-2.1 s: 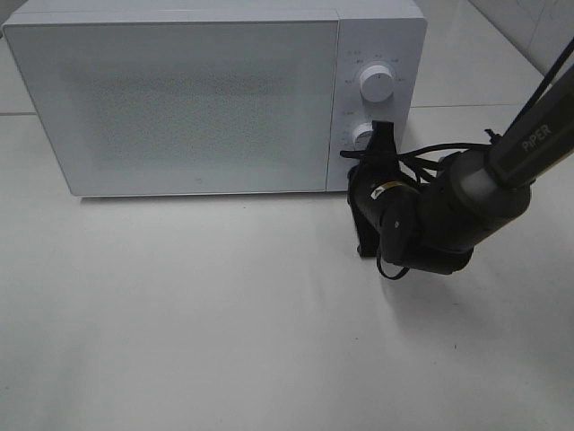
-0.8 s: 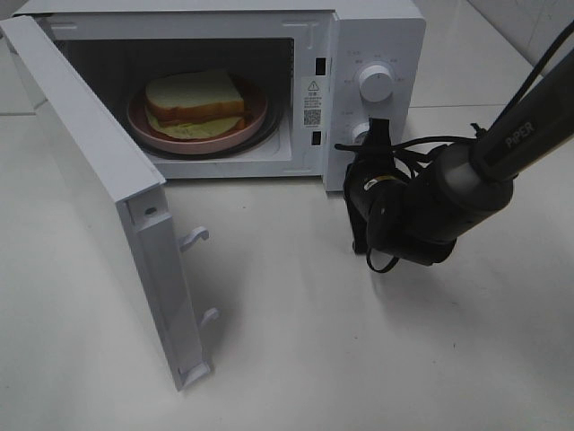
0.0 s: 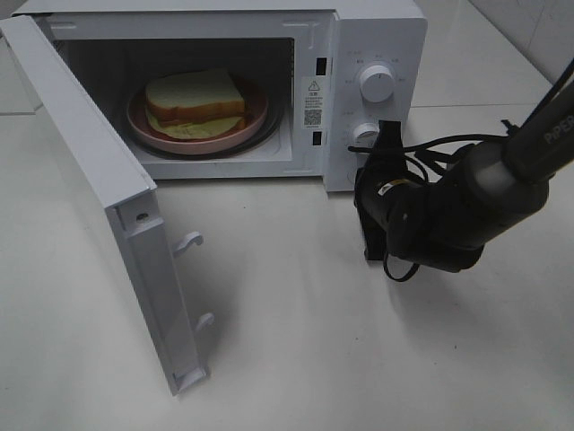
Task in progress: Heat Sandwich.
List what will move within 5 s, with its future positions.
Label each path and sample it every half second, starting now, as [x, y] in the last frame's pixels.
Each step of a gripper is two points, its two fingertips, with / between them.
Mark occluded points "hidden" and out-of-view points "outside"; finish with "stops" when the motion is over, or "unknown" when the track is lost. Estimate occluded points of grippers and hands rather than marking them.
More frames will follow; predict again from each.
right gripper: [365, 171]/[365, 178] [378, 178]/[378, 184] [352, 183]/[355, 189] [352, 227]/[358, 233] [368, 235]/[374, 243] [384, 243]/[390, 253] [400, 251]/[405, 263] [397, 209]/[410, 239] [396, 194]/[415, 246] [362, 172]/[382, 226] [319, 147]/[339, 198]

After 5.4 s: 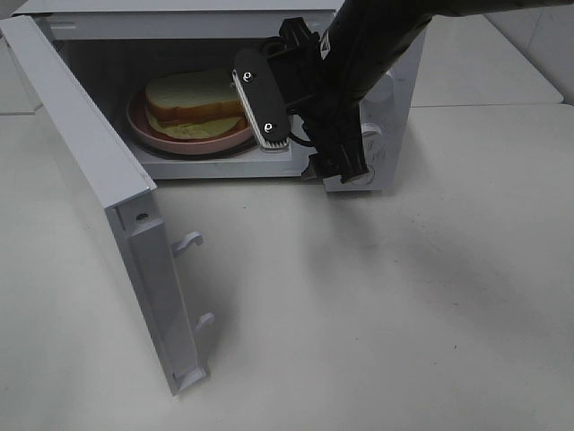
pink plate with sandwich: [197, 113] [197, 113] [197, 113] [197, 113] [197, 113] [197, 113] [201, 117] [204, 120] [206, 124] [205, 128] [204, 133]
right gripper: [285, 127]/[305, 176] [254, 127]/[268, 171] [236, 128]/[249, 171] [231, 131]/[242, 168] [226, 133]/[234, 165] [221, 136]/[227, 162] [223, 140]/[228, 161] [224, 145]/[229, 161] [228, 150]/[232, 162] [238, 156]/[242, 168] [248, 162]/[252, 173]

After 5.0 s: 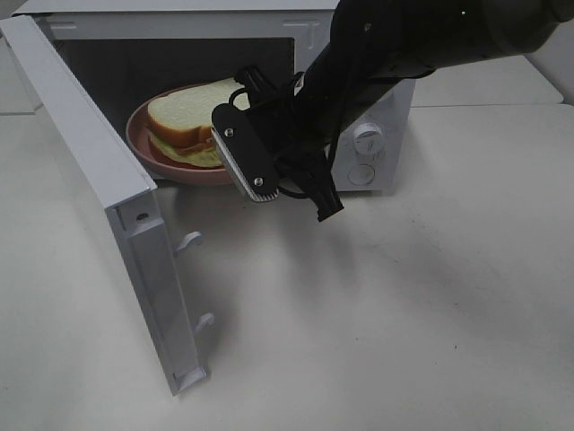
pink plate with sandwich: [204, 133] [232, 141] [276, 165] [338, 201] [405, 213] [458, 197] [526, 178] [551, 196] [564, 223] [572, 243] [572, 261]
right gripper: [248, 162]/[252, 173] [285, 170]/[289, 182] [335, 197]/[339, 211] [396, 247]/[399, 260] [454, 273]/[457, 284] [500, 251]/[503, 265] [547, 229]/[549, 243] [552, 236]/[552, 249] [547, 251]/[544, 262] [533, 261]/[528, 272] [519, 272]/[511, 284]

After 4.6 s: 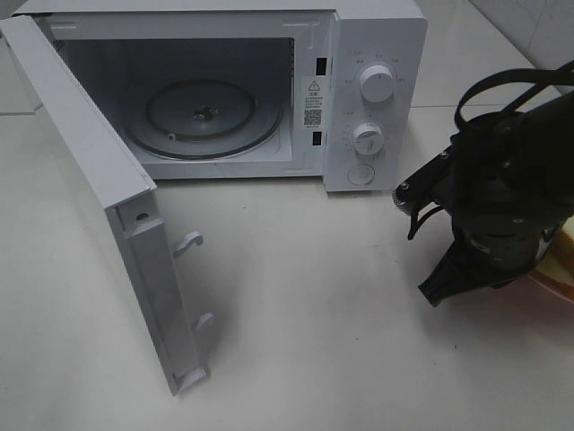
pink plate with sandwich: [572, 244] [571, 265] [568, 285] stops
right gripper: [526, 260]/[520, 271] [517, 275]/[509, 287] [509, 290]/[498, 303] [505, 281]/[472, 308] [513, 287]/[477, 288] [544, 286]/[516, 272] outside outside outside outside outside

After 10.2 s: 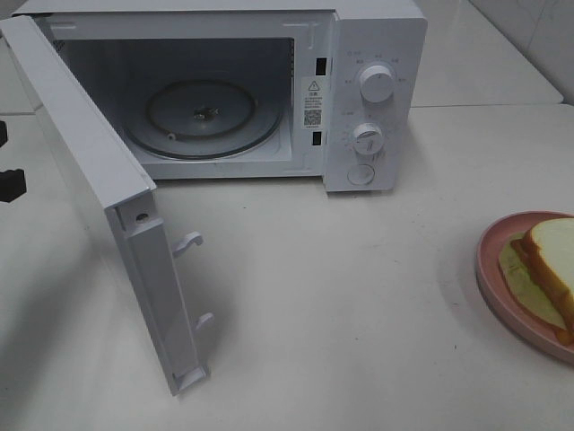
white microwave door: [106, 187] [109, 185] [155, 153] [181, 125] [184, 115] [184, 113] [184, 111] stops
left gripper: [4, 125]/[6, 136] [43, 131]/[47, 142] [113, 125]/[117, 136] [179, 119]/[183, 129] [221, 109]/[225, 118] [252, 98]/[257, 106] [284, 87]/[289, 94] [306, 82]/[312, 88] [307, 89]/[312, 95] [296, 102]/[302, 109] [285, 116]/[292, 122]

